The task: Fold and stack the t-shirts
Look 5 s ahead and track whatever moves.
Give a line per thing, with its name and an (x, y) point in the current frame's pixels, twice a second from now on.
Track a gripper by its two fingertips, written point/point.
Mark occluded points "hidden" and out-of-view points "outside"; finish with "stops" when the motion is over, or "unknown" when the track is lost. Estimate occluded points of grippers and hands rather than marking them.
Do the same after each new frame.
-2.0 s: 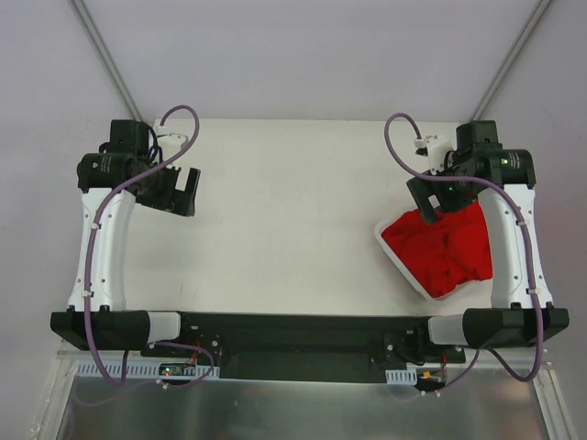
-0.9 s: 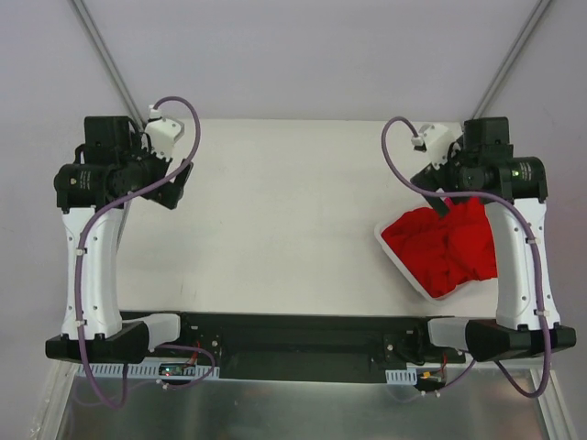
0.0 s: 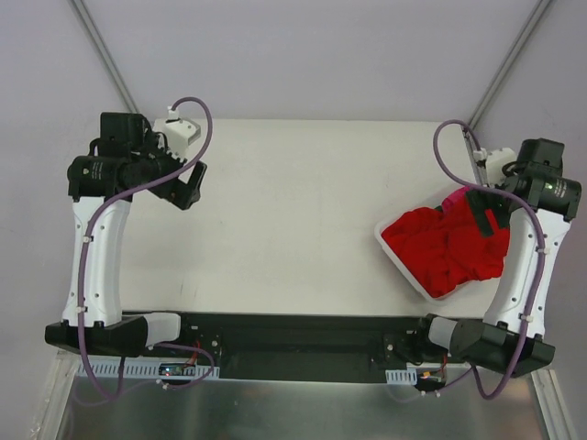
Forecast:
white plastic basket: (451, 241) (451, 241) (451, 241) (451, 241) (424, 233) (391, 224) (355, 215) (320, 209) (305, 210) (299, 210) (299, 210)
red t-shirt: (452, 242) (452, 242) (452, 242) (452, 242) (427, 233) (397, 222) (362, 211) (326, 205) (311, 205) (305, 206) (306, 207)
pink t-shirt: (473, 215) (473, 215) (473, 215) (473, 215) (439, 207) (399, 197) (358, 188) (322, 182) (307, 182) (302, 181) (302, 181)
second red t-shirt: (431, 254) (431, 254) (431, 254) (431, 254) (410, 248) (384, 241) (353, 233) (318, 228) (304, 228) (298, 228) (298, 228)
robot's left gripper: (169, 175)/(200, 196) (178, 182)/(207, 203) (160, 206)/(192, 224) (152, 209)/(185, 229) (149, 214)/(182, 234) (148, 215)/(181, 234) (142, 195)/(177, 214) (136, 189)/(173, 209) (136, 191)/(173, 211) (147, 198)/(182, 217) (159, 185)/(191, 207)
robot's right gripper: (488, 231)/(530, 217) (424, 262)/(451, 238) (400, 272)/(414, 248) (389, 272)/(399, 249) (396, 259)/(397, 257) (372, 255)/(373, 251) (335, 263)/(336, 258) (293, 262)/(293, 257) (288, 272)/(287, 246) (327, 239)/(330, 209) (322, 209)/(327, 189)

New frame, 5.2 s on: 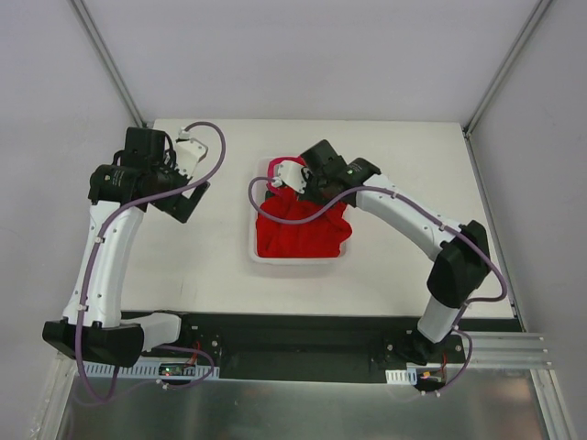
white plastic basket: (299, 210) (299, 210) (299, 210) (299, 210) (299, 210) (299, 210) (299, 210) (291, 216) (278, 226) (245, 210) (211, 192)
red t-shirt: (306, 208) (313, 207) (332, 205) (351, 195) (389, 204) (402, 220) (403, 224) (401, 227) (397, 232) (393, 232) (390, 231)
pink t-shirt: (302, 181) (302, 181) (302, 181) (302, 181) (302, 182) (303, 182) (303, 182) (302, 190) (301, 204) (266, 197) (229, 189)
second red t-shirt: (298, 228) (298, 228) (298, 228) (298, 228) (298, 228) (298, 228) (298, 228) (285, 233) (264, 241) (225, 218) (184, 193)
robot's left gripper: (158, 188)/(190, 211) (158, 192)/(189, 215) (174, 188)/(202, 212) (190, 181)/(215, 206) (192, 180)/(216, 205) (217, 184)/(242, 202) (240, 194)/(264, 202) (245, 195)/(266, 201) (249, 196)/(250, 197) (200, 170)/(202, 172) (202, 134)/(203, 148)
robot's right gripper: (321, 198)/(322, 196) (330, 193)/(331, 193) (412, 171)/(412, 170) (449, 127)/(449, 126) (479, 135)/(479, 135) (427, 186)/(427, 185) (421, 199)/(421, 199) (421, 204)/(421, 202) (416, 222)/(424, 185) (420, 223)/(428, 186) (419, 230)/(427, 193)

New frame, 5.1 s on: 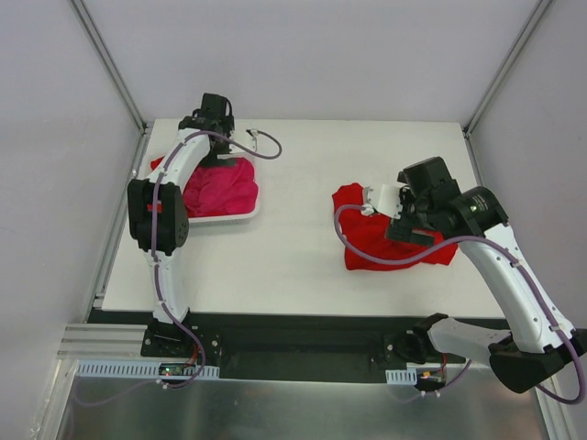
white plastic basket: (204, 188) (204, 188) (203, 187) (201, 183) (200, 179) (199, 177) (199, 177) (196, 173) (176, 162) (177, 143) (176, 132)
pink t-shirt: (221, 187) (221, 187) (221, 186) (222, 183) (222, 179) (223, 176) (223, 176) (222, 169) (202, 159) (201, 142) (199, 132)
second red t-shirt: (175, 187) (175, 187) (175, 186) (177, 180) (177, 176) (177, 173) (177, 173) (175, 170) (155, 160) (157, 140) (156, 128)
robot's left gripper: (206, 131)/(208, 160) (191, 122)/(196, 154) (188, 178)/(198, 212) (196, 223)/(204, 252) (198, 217)/(203, 240) (195, 204)/(199, 227) (204, 207)/(206, 227) (211, 205)/(211, 208) (184, 196)/(185, 199) (180, 174)/(179, 177) (172, 160)/(172, 163)
robot's right gripper: (418, 230)/(427, 193) (419, 232)/(427, 195) (414, 233)/(421, 197) (414, 241)/(421, 204) (415, 243)/(422, 206) (417, 245)/(424, 209) (416, 245)/(423, 208) (417, 245)/(424, 208) (417, 247)/(423, 210) (419, 250)/(426, 214) (421, 253)/(428, 216)

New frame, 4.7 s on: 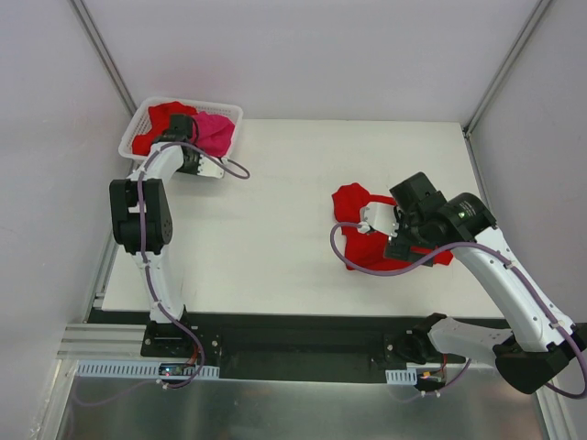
white plastic basket: (181, 134) (174, 131) (172, 128) (172, 129) (168, 132) (166, 133) (167, 131) (168, 130) (168, 130) (167, 131) (165, 135)
pink t-shirt: (204, 135) (196, 131) (194, 127) (193, 127) (189, 129) (187, 129) (188, 128) (189, 127) (189, 126) (187, 128) (185, 132)
second red t-shirt: (160, 129) (154, 127) (151, 125) (151, 126) (148, 131) stops
robot's left gripper: (177, 163)/(177, 166) (171, 159)/(171, 162) (171, 155)/(171, 158) (174, 158)/(174, 161) (170, 162)/(170, 165) (169, 161)/(170, 164) (169, 159)/(170, 162) (170, 158)/(171, 161) (171, 157)/(172, 160) (166, 150)/(173, 179) (153, 149)/(164, 178)

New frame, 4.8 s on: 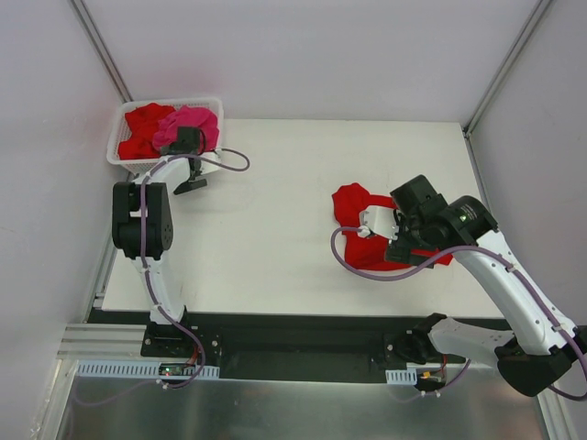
red t-shirt: (390, 231) (390, 231) (390, 231) (390, 231) (390, 231) (390, 231) (390, 231) (390, 231) (390, 231) (395, 223) (392, 212)
robot's left gripper: (161, 158)/(170, 186) (149, 130)/(165, 159) (209, 111)/(236, 142) (216, 161)/(238, 186) (199, 176)/(224, 200) (180, 174)/(208, 195) (180, 173)/(208, 194) (180, 171)/(208, 193) (180, 170)/(207, 192) (179, 164)/(207, 186) (183, 158)/(210, 180)
robot's right gripper: (420, 254)/(425, 217) (420, 253)/(425, 217) (411, 225)/(426, 190) (382, 226)/(399, 198) (380, 200)/(396, 185) (373, 237)/(385, 221) (373, 232)/(380, 221) (373, 236)/(378, 228) (376, 231)/(376, 231) (374, 169)/(374, 169) (399, 130)/(399, 130)

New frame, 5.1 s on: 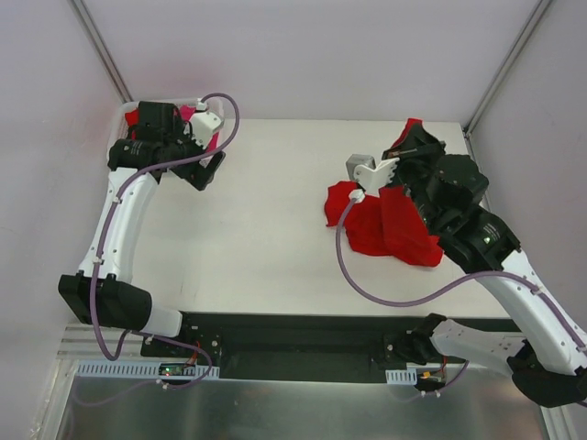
red t-shirt: (391, 210) (419, 201) (429, 218) (435, 231) (433, 234) (431, 238) (431, 240) (431, 241) (423, 238) (403, 222) (398, 191)
robot's left gripper: (186, 155)/(213, 178) (207, 145)/(231, 168) (285, 155)/(299, 180) (344, 191)/(351, 216) (346, 215)/(353, 241) (362, 219)/(368, 248) (359, 223)/(366, 252) (359, 237)/(360, 238) (343, 231)/(343, 232) (305, 199)/(305, 200) (238, 130)/(238, 131)
robot's right gripper: (413, 124)/(413, 124) (534, 100)/(534, 100) (546, 129)/(546, 129) (540, 148)/(540, 148) (531, 160)/(531, 160) (523, 167)/(523, 167) (518, 177)/(518, 177) (515, 179)/(515, 179) (504, 177)/(504, 177) (514, 146)/(514, 146) (575, 97)/(575, 97)

